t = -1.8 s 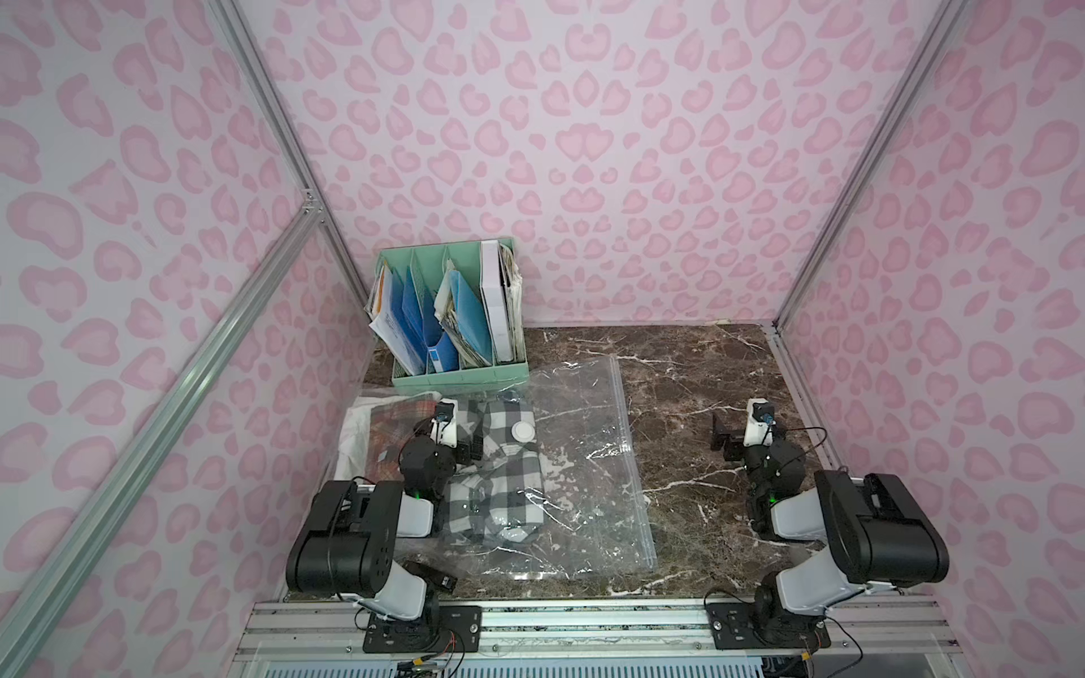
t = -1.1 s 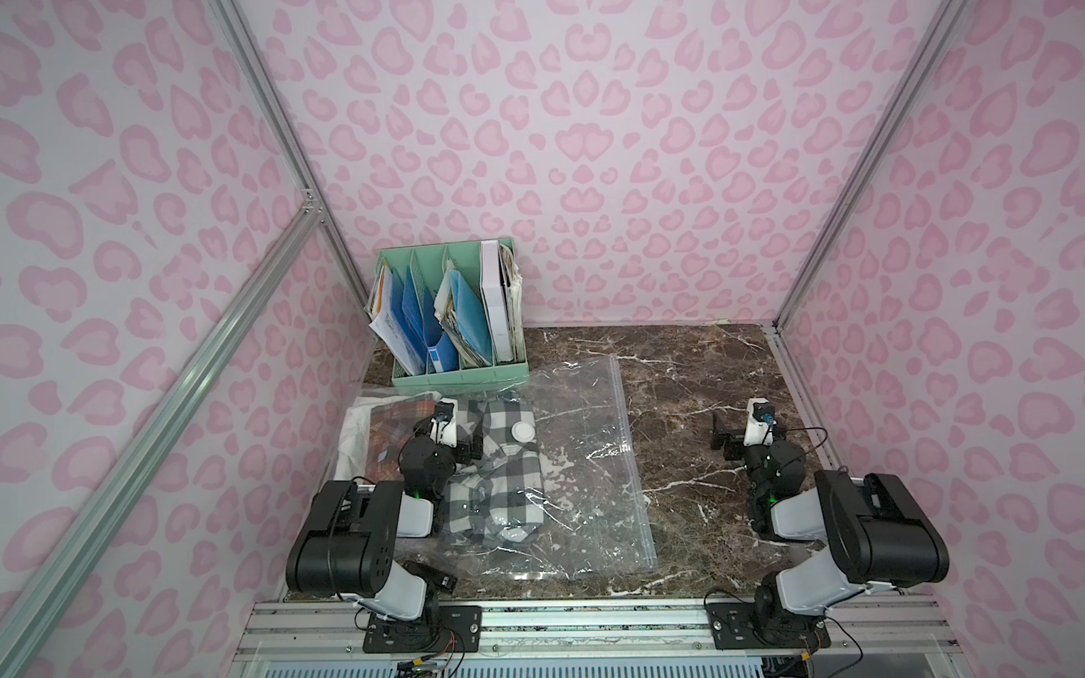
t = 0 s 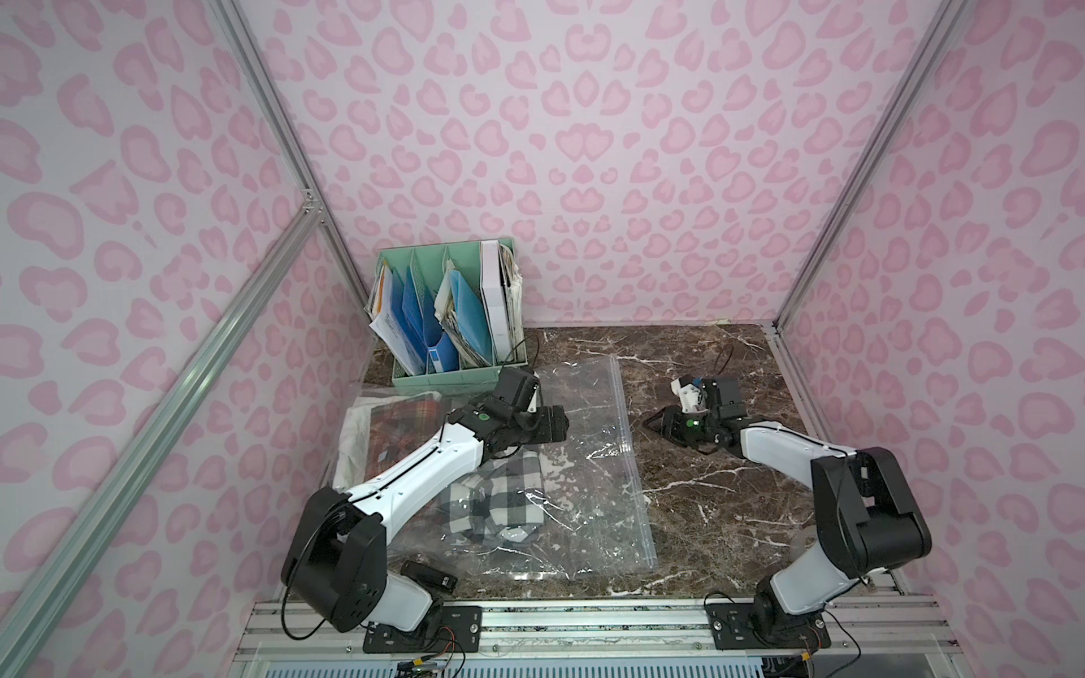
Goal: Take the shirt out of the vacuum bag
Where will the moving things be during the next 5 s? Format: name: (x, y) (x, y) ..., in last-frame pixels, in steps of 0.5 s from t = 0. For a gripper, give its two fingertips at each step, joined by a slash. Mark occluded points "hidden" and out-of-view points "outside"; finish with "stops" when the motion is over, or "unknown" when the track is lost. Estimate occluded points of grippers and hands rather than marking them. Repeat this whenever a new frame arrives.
robot's left gripper: (532, 428)/(568, 423) (558, 438)/(591, 434) (592, 435)/(628, 435) (595, 443)/(632, 443) (598, 443)/(627, 442) (601, 446)/(617, 446) (603, 446)/(607, 446) (602, 446)/(606, 446) (599, 448)/(604, 449) (596, 429)/(627, 426) (596, 424)/(632, 421)
robot's right gripper: (643, 424)/(651, 429) (628, 441)/(630, 443) (631, 447)/(632, 447) (622, 452)/(623, 452) (617, 454)/(618, 455) (657, 455)/(663, 459) (649, 449)/(653, 453) (638, 436)/(638, 436) (622, 437)/(623, 438) (612, 447)/(614, 448) (609, 448)/(611, 449)

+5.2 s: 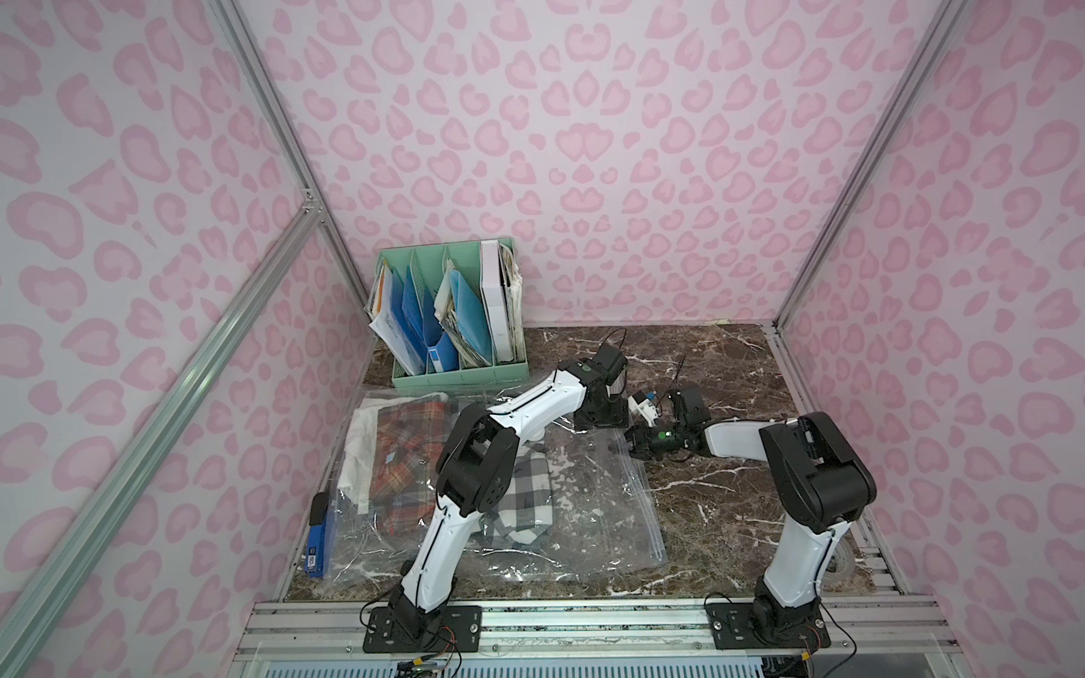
black and white checkered shirt: (504, 468) (504, 468) (507, 468) (508, 467) (510, 466) (523, 469) (548, 474) (585, 466) (624, 454) (679, 440) (712, 439)
robot's left gripper: (594, 427)/(625, 425) (596, 413)/(600, 413) (616, 399)/(620, 399) (622, 392)/(626, 391) (622, 393)/(626, 392) (603, 395)/(607, 394) (585, 401)/(588, 400) (576, 409)/(579, 408) (573, 420)/(576, 419) (569, 422)/(572, 422) (559, 419)/(562, 418)
robot's right gripper: (609, 448)/(610, 450) (600, 436)/(603, 439) (564, 445)/(568, 450) (547, 450)/(553, 456) (535, 448)/(540, 452) (550, 445)/(551, 446) (584, 459)/(585, 460) (622, 452)/(623, 453) (664, 449)/(665, 450) (723, 442)/(724, 444) (752, 452)/(753, 454)

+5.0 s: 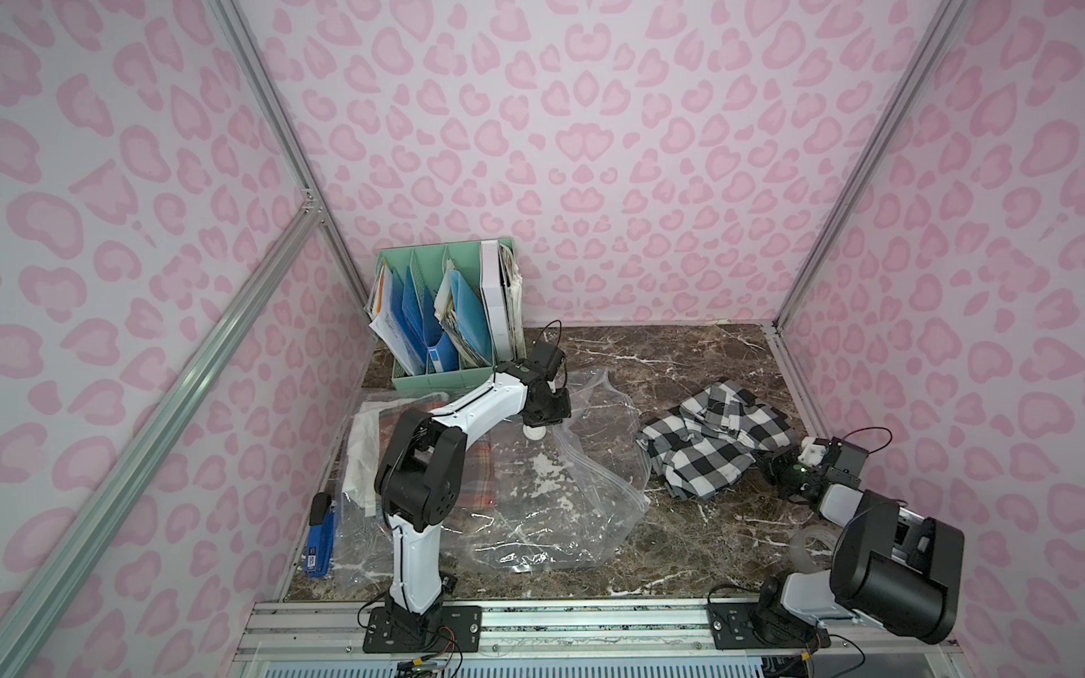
black and white checkered shirt: (714, 439) (714, 439) (713, 440) (712, 442) (710, 444) (707, 421) (706, 384) (703, 362) stops
robot's left gripper: (559, 418)/(562, 418) (559, 403)/(562, 402) (562, 399)/(565, 398) (560, 398)/(563, 398) (559, 394)/(562, 393) (557, 395)/(560, 395) (597, 396)/(623, 393) (610, 403)/(642, 402) (607, 406)/(641, 405) stops
robot's right gripper: (753, 452)/(754, 454) (755, 448)/(762, 470) (724, 431)/(749, 454) (713, 439)/(746, 444) (698, 445)/(728, 442) (690, 419)/(717, 422) (694, 384)/(720, 389) (692, 369)/(716, 374) (688, 360)/(711, 365) (684, 357)/(709, 364) (676, 385)/(695, 394)

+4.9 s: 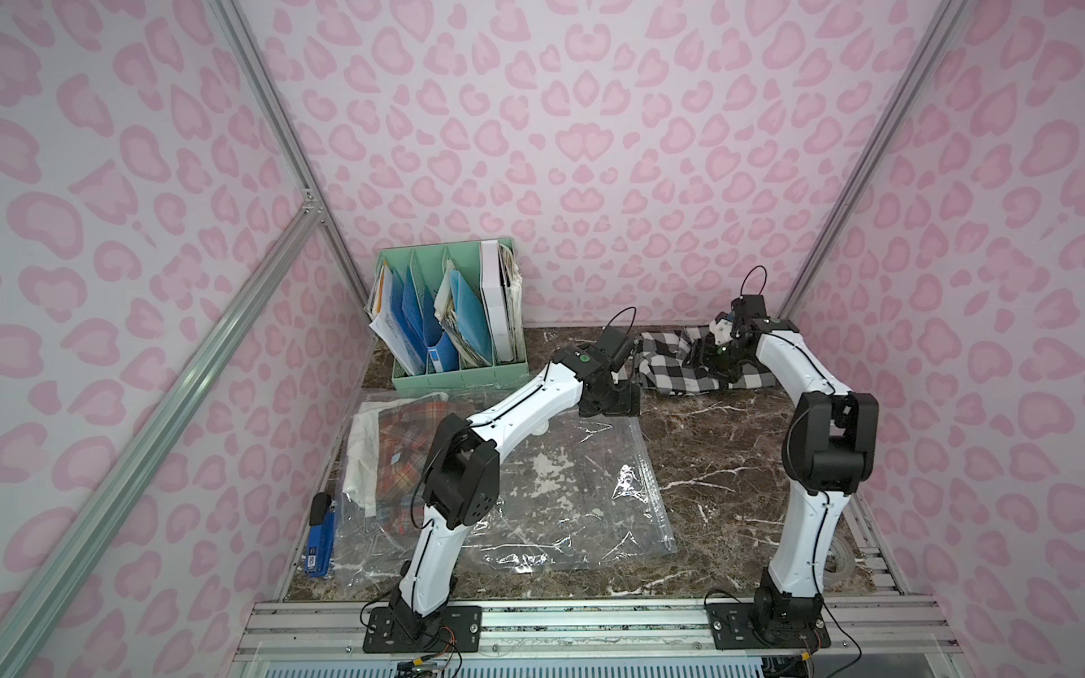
red plaid shirt: (434, 463) (434, 463) (434, 463) (434, 463) (434, 463) (434, 463) (434, 463) (436, 461) (439, 460) (439, 459) (456, 461)
robot's left gripper: (603, 411)/(638, 410) (604, 410)/(637, 407) (597, 403)/(631, 399) (588, 404)/(621, 403) (597, 408)/(598, 408) (599, 393)/(600, 393) (609, 381)/(611, 381) (615, 376)/(616, 376) (618, 372)/(619, 372) (615, 377)/(616, 377) (594, 379)/(595, 379)
robot's right gripper: (683, 365)/(707, 375) (640, 428)/(648, 432) (620, 438)/(625, 440) (608, 446)/(614, 446) (600, 447)/(606, 446) (592, 426)/(597, 429) (546, 435)/(550, 439) (513, 439)/(517, 446) (487, 447)/(496, 454) (480, 449)/(483, 451) (501, 453)/(502, 454)

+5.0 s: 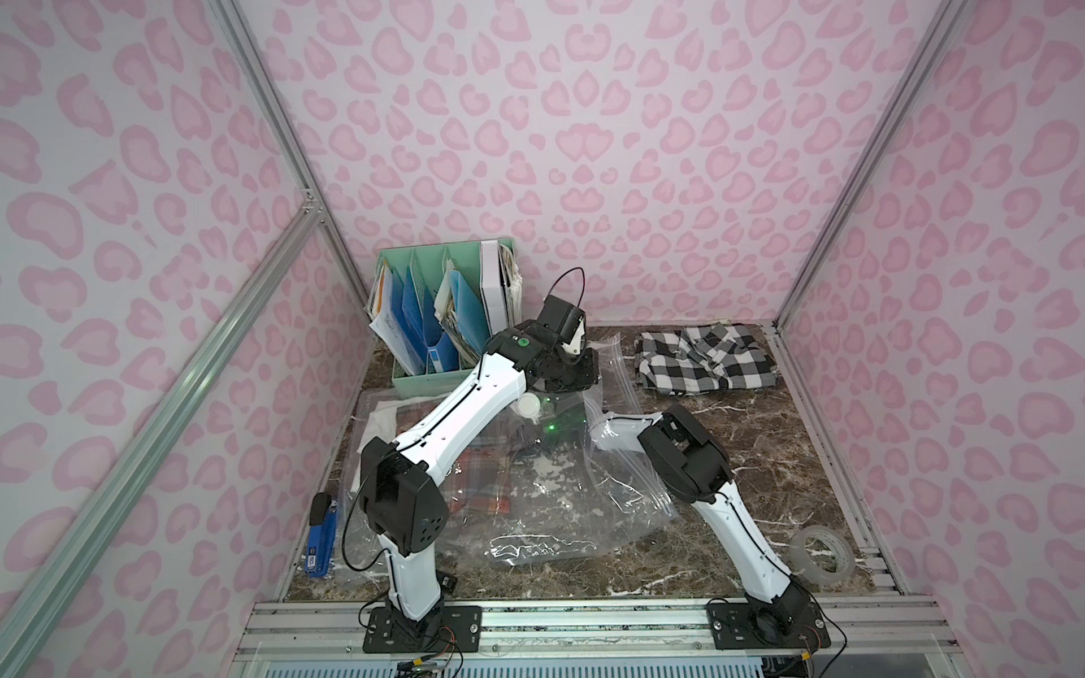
red plaid shirt: (456, 461) (483, 464) (490, 464) (497, 463) (504, 469) (504, 464) stops
white folded cloth: (381, 451) (409, 453) (417, 454) (424, 454) stops
robot's left gripper: (594, 379)/(595, 379) (573, 383)/(574, 383) (560, 386)/(560, 386) (559, 391)/(560, 391) (559, 394)/(559, 393) (559, 389)/(560, 389) (564, 389)/(565, 389) (571, 380)/(572, 380) (579, 383)/(580, 383) stops
robot's right gripper: (501, 453)/(502, 454) (529, 461)/(531, 461) (535, 455)/(536, 456) (539, 449)/(541, 450) (556, 460)/(568, 467) (553, 435)/(566, 444) (533, 424)/(546, 431) (555, 416)/(568, 426) (547, 417)/(561, 425) (550, 416)/(562, 425) (577, 417)/(589, 427)

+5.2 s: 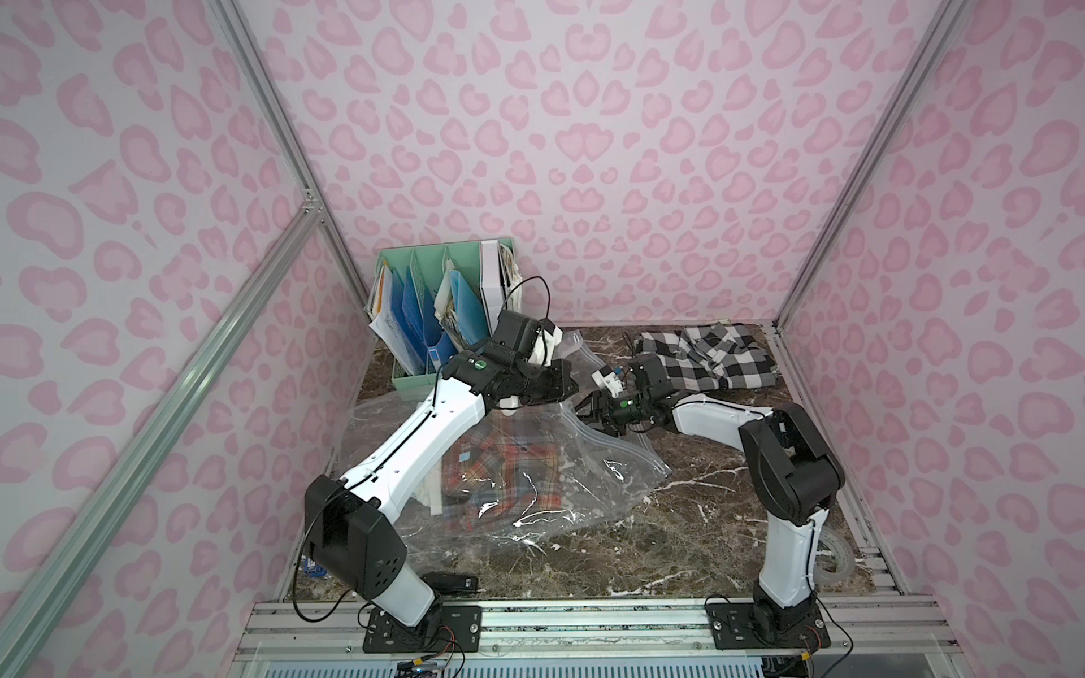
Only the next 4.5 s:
red plaid shirt: (502, 459) (502, 461) (510, 459) (513, 458) (514, 458) (515, 461) (519, 464) (526, 467) (543, 465) (563, 460)
white folded cloth: (429, 458) (429, 458) (433, 458) (435, 460) (436, 463) (437, 463) (441, 463) (451, 460) (469, 456) (490, 453)
robot's left gripper: (579, 389)/(579, 389) (582, 384)/(583, 384) (582, 384)/(583, 384) (589, 389)/(590, 389) (594, 393)/(595, 392) (569, 397)/(569, 397) (538, 403)/(539, 402) (522, 412)/(523, 411) (520, 421)/(521, 421) (517, 430)/(518, 429)
robot's right gripper: (567, 416)/(578, 427) (541, 417)/(550, 427) (547, 418)/(559, 426) (544, 415)/(559, 422) (537, 422)/(546, 426) (540, 420)/(541, 420) (551, 432)/(552, 432) (560, 435)/(561, 436) (579, 432)/(580, 432) (606, 433)/(607, 434)

